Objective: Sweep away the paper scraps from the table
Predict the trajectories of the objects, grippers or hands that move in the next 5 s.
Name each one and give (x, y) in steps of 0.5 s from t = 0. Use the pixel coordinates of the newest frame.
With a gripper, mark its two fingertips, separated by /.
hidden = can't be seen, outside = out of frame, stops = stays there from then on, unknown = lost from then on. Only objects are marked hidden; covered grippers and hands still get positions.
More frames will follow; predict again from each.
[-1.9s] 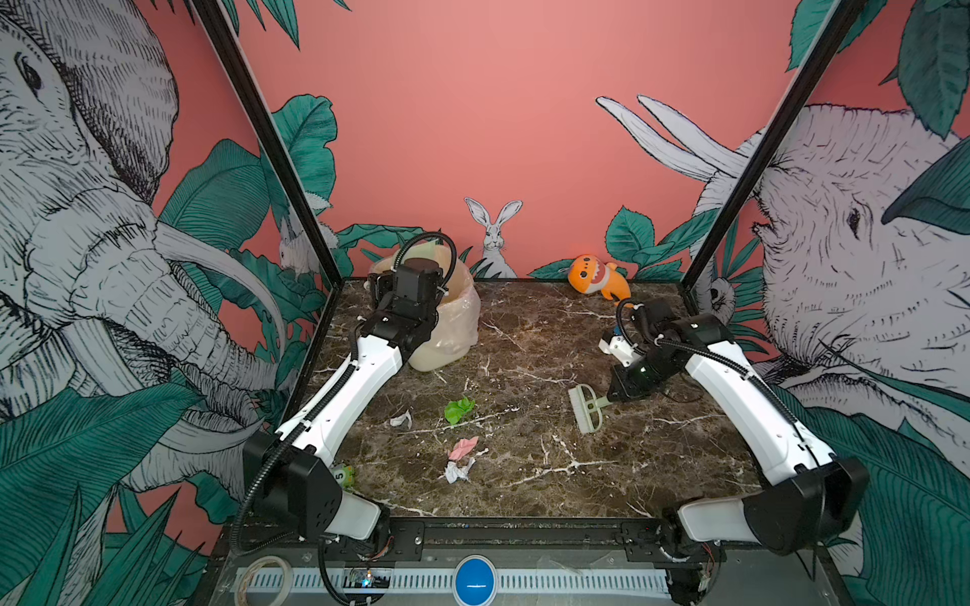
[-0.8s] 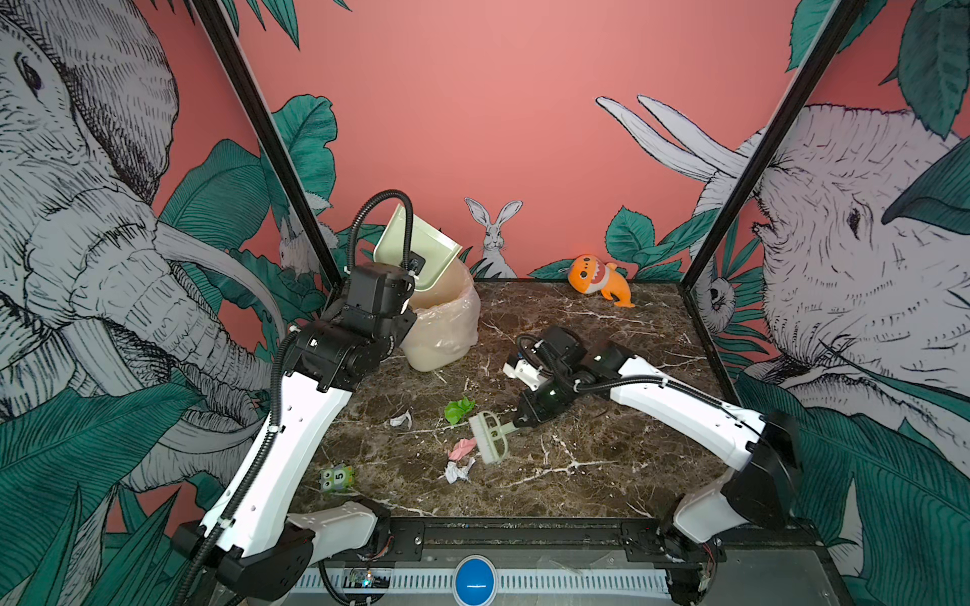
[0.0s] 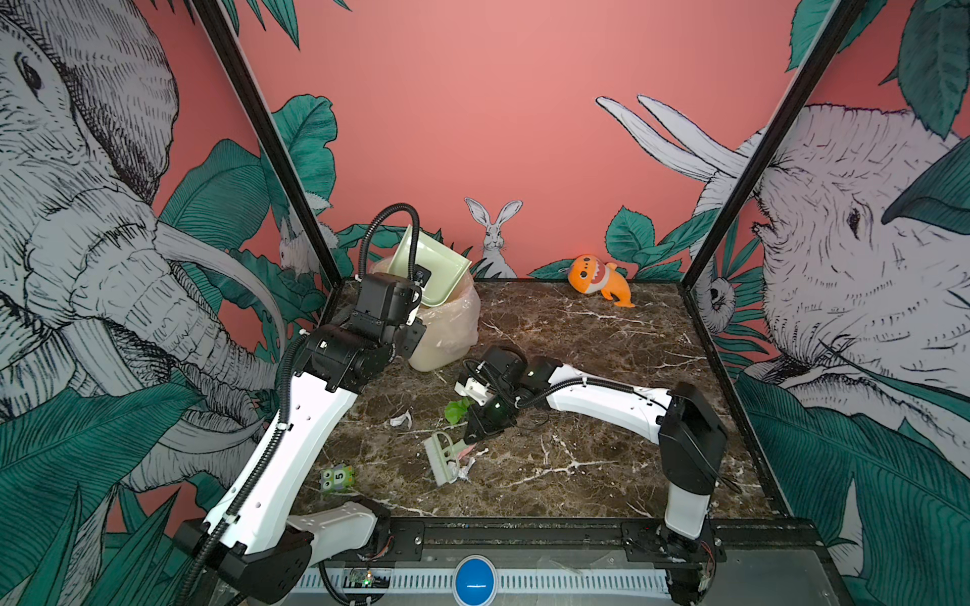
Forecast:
pale green dustpan: (429, 268) (433, 270) (474, 289) (500, 339) (513, 387) (518, 421) (515, 430) (516, 433) stops
pale green hand brush: (446, 456) (512, 439) (564, 429) (585, 411) (589, 395) (587, 386) (582, 390) (577, 391) (577, 391) (573, 393) (558, 401)
pink paper scrap: (462, 450) (503, 424) (555, 415) (565, 414) (567, 414) (567, 414) (567, 414) (565, 416) (559, 420) (553, 425) (544, 430)
white paper scrap: (461, 470) (515, 451) (567, 439) stops
robot's left gripper: (398, 316)/(404, 319) (403, 317)/(409, 320) (437, 331)/(442, 334) (462, 371)/(467, 375) (475, 425)/(479, 429) (476, 437)/(479, 442) (474, 444)/(477, 449) (475, 444)/(478, 449) (477, 443)/(479, 448) (476, 450)/(479, 455) (477, 451)/(479, 456)
robot's right gripper: (466, 440)/(467, 440) (529, 427)/(530, 427) (577, 417)/(577, 417) (600, 401)/(601, 401) (602, 384)/(603, 384) (595, 378)/(595, 378) (589, 383)/(590, 383) (582, 386)/(583, 386) (573, 387)/(574, 387) (587, 384)/(587, 384) (578, 393)/(579, 393)

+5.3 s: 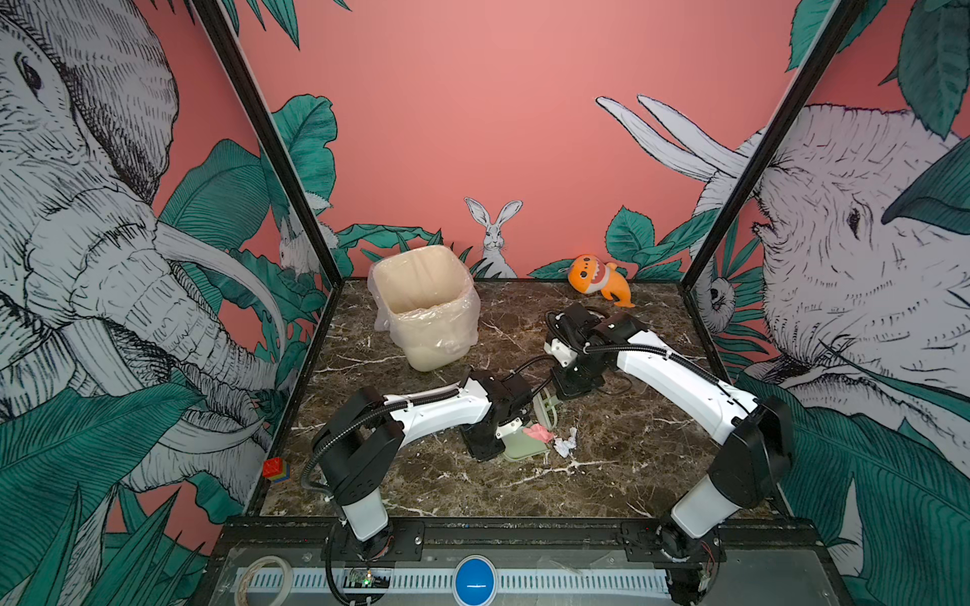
pale green dustpan: (518, 439) (518, 439) (518, 439) (518, 439) (522, 446) (526, 455) (529, 458) stops
pale green hand brush: (549, 406) (549, 402) (550, 410) (557, 412) (581, 413) (603, 416) (595, 422) (590, 431) (575, 432) (567, 430) (579, 422)
pink paper scrap: (538, 433) (529, 442) (525, 444) (523, 446) (525, 453) (528, 463) (532, 466) stops
robot's left gripper: (477, 451)/(479, 456) (477, 451)/(479, 456) (476, 451)/(479, 456) (476, 451)/(479, 456) (480, 455)/(482, 460) (483, 465)/(485, 471) (485, 469)/(487, 475) (491, 466)/(494, 472) stops
robot's right gripper: (559, 396)/(560, 396) (562, 390)/(563, 389) (564, 403)/(565, 403) (562, 405)/(563, 405) (606, 402)/(607, 402) (615, 408)/(615, 408) (605, 410)/(606, 410) (602, 419)/(603, 419) (583, 419)/(584, 419) stops

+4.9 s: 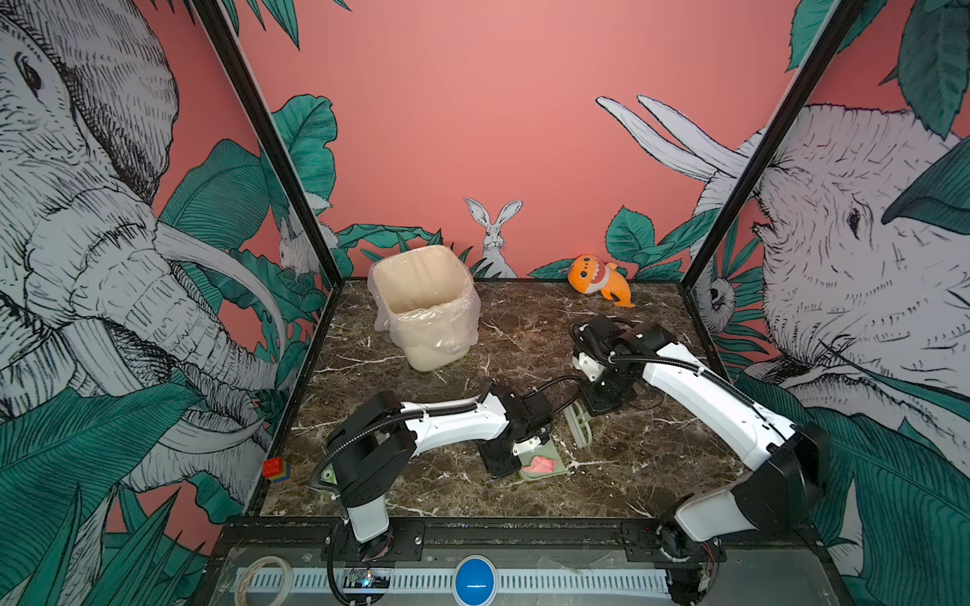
pale green dustpan: (537, 458) (536, 458) (535, 456) (537, 446) (533, 417) (507, 381) (481, 344) (444, 315) (392, 287) (384, 277) (395, 273)
pale green hand brush: (580, 421) (572, 427) (569, 429) (588, 416) (600, 413) (598, 409) (595, 405) stops
pink paper scrap: (540, 465) (537, 465) (536, 464) (539, 453) (536, 426) (513, 390) (489, 354) (455, 322) (404, 294) (395, 281) (405, 280)
robot's left gripper: (494, 467)/(496, 472) (491, 468)/(494, 473) (490, 466)/(493, 471) (492, 457)/(495, 463) (491, 433)/(494, 439) (484, 402)/(488, 407) (461, 377)/(466, 381) (415, 359)/(421, 362) (368, 339)/(375, 340) (352, 319)/(358, 321) (351, 306)/(357, 310)
robot's right gripper: (591, 412)/(591, 412) (576, 419)/(576, 419) (576, 416)/(577, 416) (604, 407)/(605, 407) (618, 405)/(619, 405) (617, 403)/(618, 403) (614, 400)/(615, 400) stops

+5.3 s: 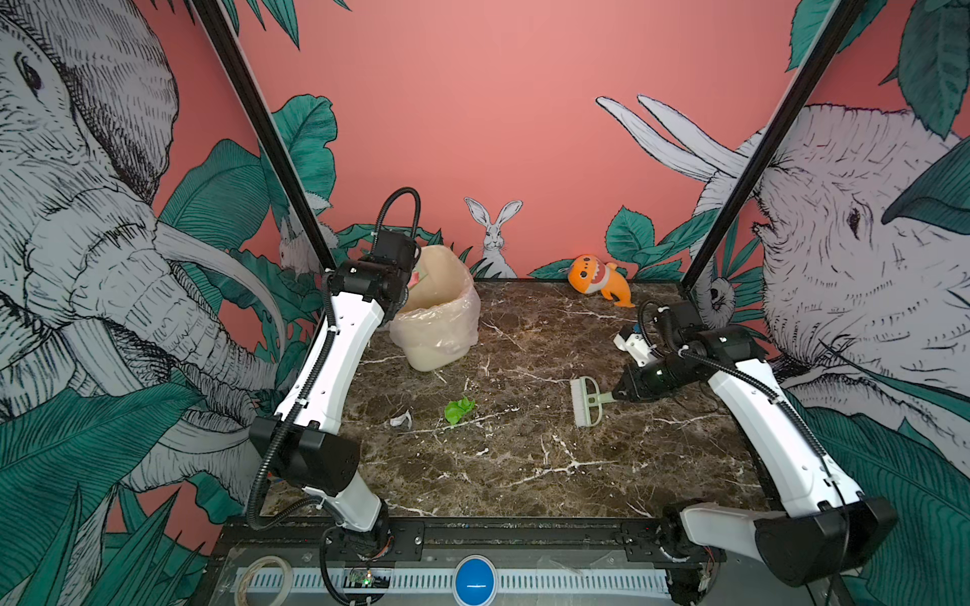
pale green dustpan: (402, 271) (412, 276) (420, 268) (420, 241) (433, 252) (434, 297) (435, 304) (440, 309) (447, 316) (456, 324) (464, 333)
pale green hand brush: (590, 400) (588, 401) (587, 401) (583, 404) (556, 414) (499, 418) (459, 403) (479, 404) (498, 406) (509, 406) (520, 406)
green paper scrap: (458, 409) (458, 409) (458, 409) (458, 409) (458, 409) (458, 409) (459, 409) (480, 411) (498, 412) (509, 412) (520, 412)
robot's left gripper: (356, 300)/(361, 304) (371, 291)/(373, 296) (379, 276)/(380, 281) (372, 268)/(374, 273) (393, 293)/(399, 297) (402, 344)/(408, 348) (404, 350)/(410, 353) (406, 353)/(412, 356) (415, 361)/(420, 365) (421, 367)/(427, 371) (427, 374)/(432, 378)
robot's right gripper: (614, 395)/(615, 395) (613, 395)/(614, 395) (612, 395)/(613, 395) (610, 393)/(611, 393) (581, 407)/(582, 407) (521, 413)/(522, 413) (481, 398)/(481, 398) (484, 401)/(485, 401) (540, 404)/(540, 404) (566, 399)/(566, 399) (541, 401)/(542, 401)

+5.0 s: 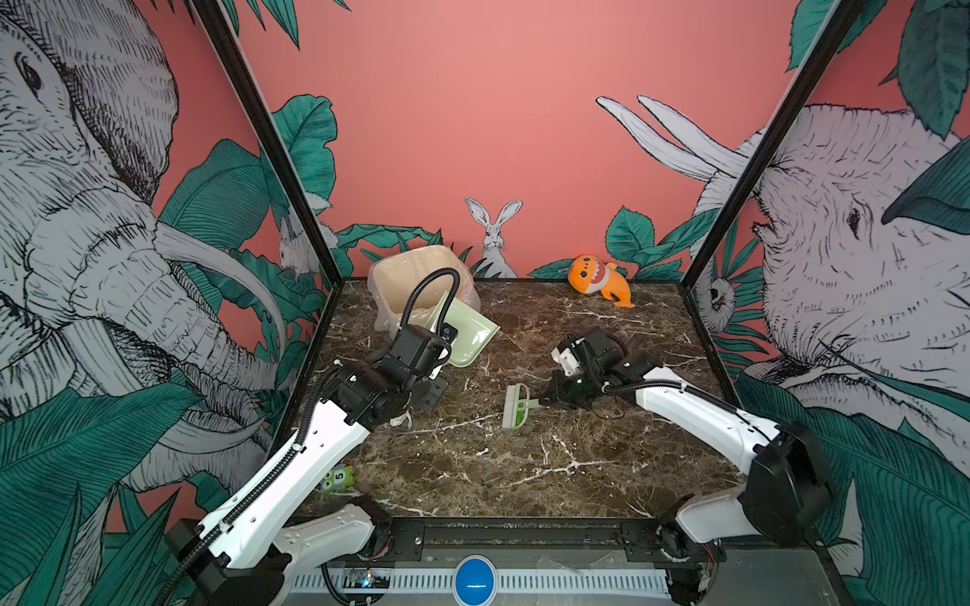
pale green dustpan: (464, 333) (485, 364) (505, 394) (520, 421) (524, 437) (526, 443) stops
pale green hand brush: (520, 406) (550, 402) (579, 397) (592, 397) (588, 397) (582, 398) (578, 402) (573, 409) (568, 415) (562, 423) (555, 431)
green paper scrap: (520, 412) (536, 415) (553, 417) (559, 418) (559, 418) (559, 418) (555, 423) (548, 432) (541, 441) (537, 443) (532, 445)
robot's left gripper: (427, 374)/(432, 378) (435, 390)/(441, 393) (463, 421)/(467, 426) (481, 443)/(485, 448) (482, 457)/(485, 462) stops
robot's right gripper: (541, 401)/(542, 401) (577, 412)/(578, 412) (603, 392)/(603, 392) (607, 394)/(607, 394) (599, 388)/(600, 388) (593, 387)/(594, 387) (579, 390)/(580, 389) (563, 396)/(563, 396) (576, 402)/(577, 402) (555, 415)/(555, 415) (565, 412)/(565, 412)

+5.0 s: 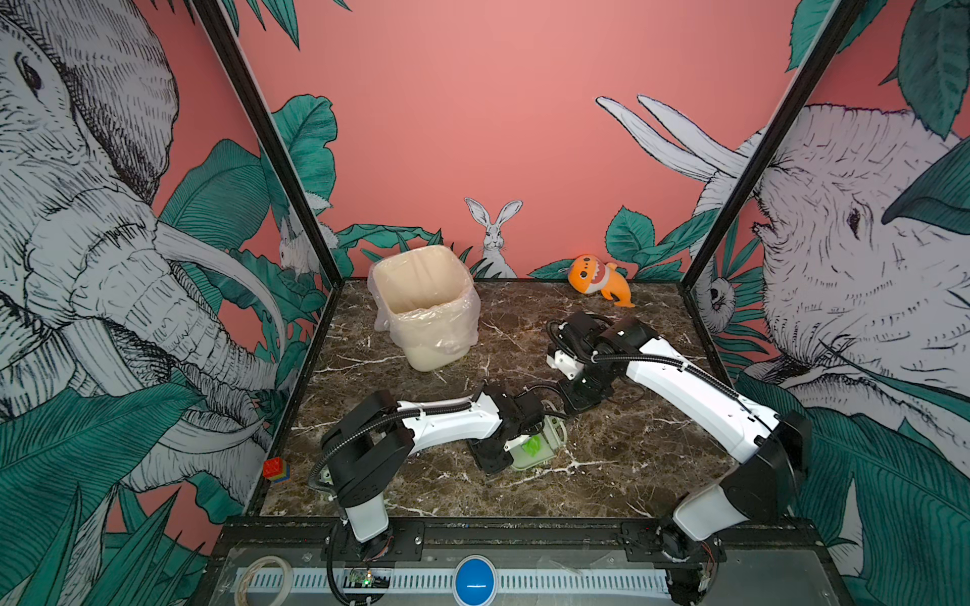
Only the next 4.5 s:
pale green dustpan: (526, 447) (529, 432) (521, 376) (468, 334) (416, 300) (393, 282) (405, 272) (414, 275) (414, 273) (409, 249)
pale green hand brush: (555, 432) (577, 412) (579, 409) (579, 407) (580, 406) (580, 406) (579, 407) (578, 408) stops
green paper scrap: (532, 445) (532, 429) (524, 379) (466, 344) (412, 314) (386, 300) hidden hidden hidden hidden
robot's left gripper: (482, 460)/(485, 466) (484, 446)/(486, 451) (477, 405)/(481, 410) (434, 373)/(440, 377) (379, 348)/(386, 350) (356, 316)/(363, 318) (356, 305)/(361, 309) (364, 299)/(367, 305) (373, 282)/(374, 288) (367, 275)/(370, 280)
robot's right gripper: (566, 411)/(567, 411) (592, 404)/(592, 404) (598, 402)/(598, 402) stops

